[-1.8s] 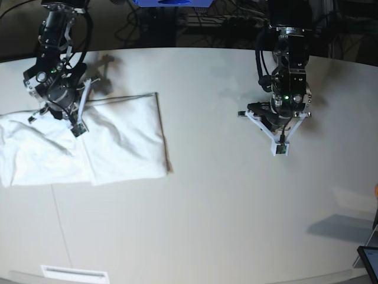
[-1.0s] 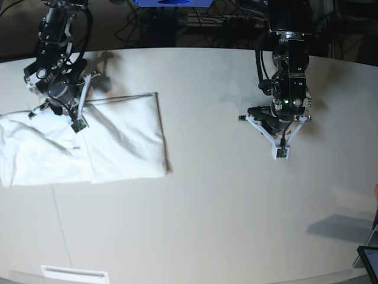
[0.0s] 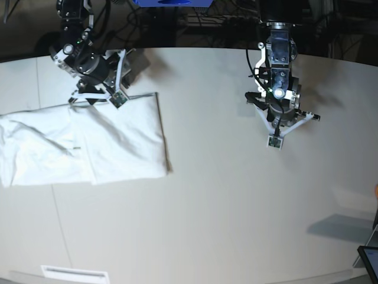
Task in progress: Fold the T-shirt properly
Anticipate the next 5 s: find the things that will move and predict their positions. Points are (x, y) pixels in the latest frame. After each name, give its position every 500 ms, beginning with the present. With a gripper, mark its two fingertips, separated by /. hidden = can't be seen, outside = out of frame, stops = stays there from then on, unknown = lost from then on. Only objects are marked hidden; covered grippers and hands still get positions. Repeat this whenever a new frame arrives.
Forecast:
white T-shirt: (83, 143) (83, 143) (83, 143) (83, 143) (83, 143) (83, 143) (83, 143) (83, 143) (84, 142) (91, 136) (104, 126)
robot's right gripper: (130, 86)/(116, 97) (144, 91)/(131, 104) (147, 93)/(134, 106) (147, 93)/(135, 106) (140, 95)/(137, 98) (153, 88)/(152, 89) (149, 86)/(134, 101) (152, 91)/(137, 105) (146, 98)/(143, 100) (143, 93)/(142, 94) (178, 79)/(177, 80)

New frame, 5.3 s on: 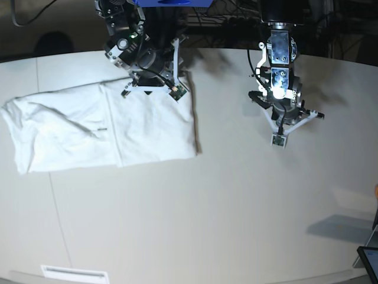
white T-shirt: (107, 124) (107, 124) (107, 124) (107, 124) (116, 127) (120, 128) (126, 129) (131, 129) stops
robot's left gripper: (284, 114)/(284, 114) (247, 139)/(247, 139) (138, 139)/(138, 139) (166, 122)/(166, 122) (201, 141)/(200, 141) (190, 145)/(190, 145) (200, 122)/(200, 122) (214, 131)/(214, 131) (223, 153)/(223, 153) (193, 134)/(193, 134) (231, 147)/(230, 147)
robot's right gripper: (177, 72)/(167, 81) (113, 107)/(100, 111) (50, 124)/(38, 125) (35, 132)/(22, 132) (35, 134)/(22, 134) (36, 133)/(23, 133) (22, 144)/(9, 143) (25, 141)/(4, 143) (30, 137)/(9, 137) (28, 138)/(13, 134) (31, 138)/(22, 129)

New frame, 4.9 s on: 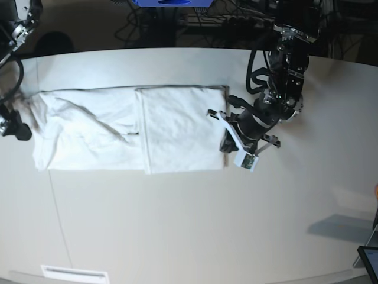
white T-shirt: (132, 129) (132, 129) (132, 129) (132, 128) (132, 125) (134, 125) (135, 123) (108, 124) (76, 124) (65, 126) (67, 131)
robot's left gripper: (220, 143)/(220, 143) (269, 131)/(269, 131) (261, 130)/(261, 130) (227, 132)/(227, 132) (227, 133)/(227, 133) (227, 134)/(227, 134) (223, 136)/(223, 135) (185, 131)/(185, 131) (180, 134)/(179, 134) (141, 121)/(141, 121) (126, 124)/(126, 124)
robot's right gripper: (31, 138)/(22, 129) (43, 137)/(33, 129) (64, 142)/(54, 135) (70, 140)/(61, 132) (66, 131)/(57, 123) (77, 132)/(68, 122) (76, 116)/(75, 115) (45, 120)/(44, 119) (24, 119)/(22, 118) (5, 134)/(3, 135) (13, 149)/(12, 150)

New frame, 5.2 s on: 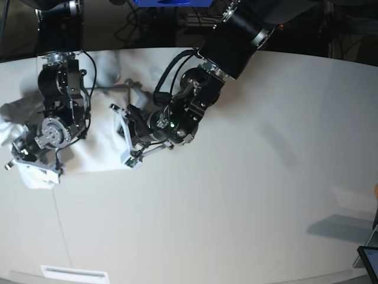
white T-shirt: (67, 134) (80, 135) (86, 136) (87, 137) (89, 138) (89, 138) (89, 137) stops
robot's left gripper: (123, 126)/(123, 126) (131, 139)/(131, 139) (209, 159)/(209, 159) (244, 157)/(244, 157) (245, 147)/(245, 147) (246, 148)/(246, 147) (248, 145)/(248, 144) (272, 155)/(272, 155) (276, 148)/(275, 148) (273, 148)/(272, 148) (211, 152)/(211, 152)
robot's right gripper: (20, 155)/(19, 156) (48, 154)/(46, 156) (67, 157)/(65, 158) (85, 151)/(83, 152) (91, 153)/(89, 155) (96, 154)/(90, 158) (115, 162)/(90, 172) (81, 156)/(81, 156) (109, 119)/(109, 119) (110, 98)/(110, 98) (61, 132)/(61, 132)

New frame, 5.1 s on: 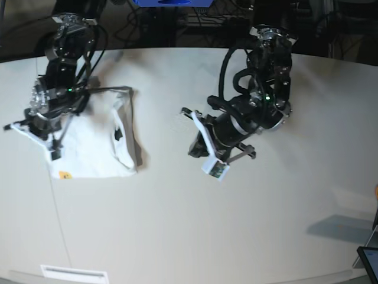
white T-shirt: (88, 134) (88, 134) (88, 134) (108, 136) (155, 133) (155, 137) stops
robot's left gripper: (191, 146)/(191, 146) (90, 117)/(90, 117) (98, 96)/(98, 96) (138, 109)/(137, 109) (196, 149)/(195, 149) (168, 175)/(168, 175) (189, 141)/(189, 141) (184, 133)/(184, 133) (178, 139)/(178, 138) (172, 126)/(171, 126) (179, 110)/(179, 110)
robot's right gripper: (43, 134)/(42, 134) outside outside outside outside (2, 100)/(1, 100) (47, 122)/(46, 122) (89, 121)/(89, 122) (108, 125)/(107, 125) (139, 114)/(138, 114) (139, 98)/(139, 98)

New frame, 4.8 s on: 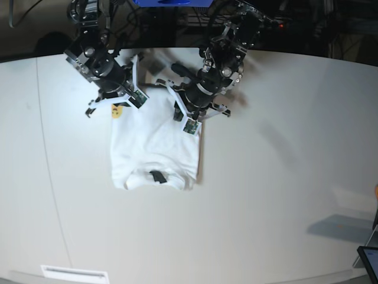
white T-shirt: (156, 137) (153, 140) (128, 153) (112, 163) (101, 165) (97, 163) (88, 155) (84, 152) stops
robot's left gripper: (176, 112)/(176, 111) (176, 117)/(176, 117) (146, 126)/(146, 126) (127, 135)/(127, 135) (124, 143)/(124, 142) (124, 145)/(124, 145) (132, 165)/(132, 165) (144, 172)/(144, 172) (157, 181)/(157, 181) (244, 140)/(243, 140) (238, 61)/(238, 61)
robot's right gripper: (138, 104)/(138, 105) (134, 104)/(134, 104) (103, 120)/(103, 120) (81, 135)/(81, 135) (70, 133)/(70, 133) (70, 126)/(69, 126) (55, 126)/(55, 126) (47, 136)/(47, 136) (39, 162)/(39, 162) outside (6, 55)/(6, 55)

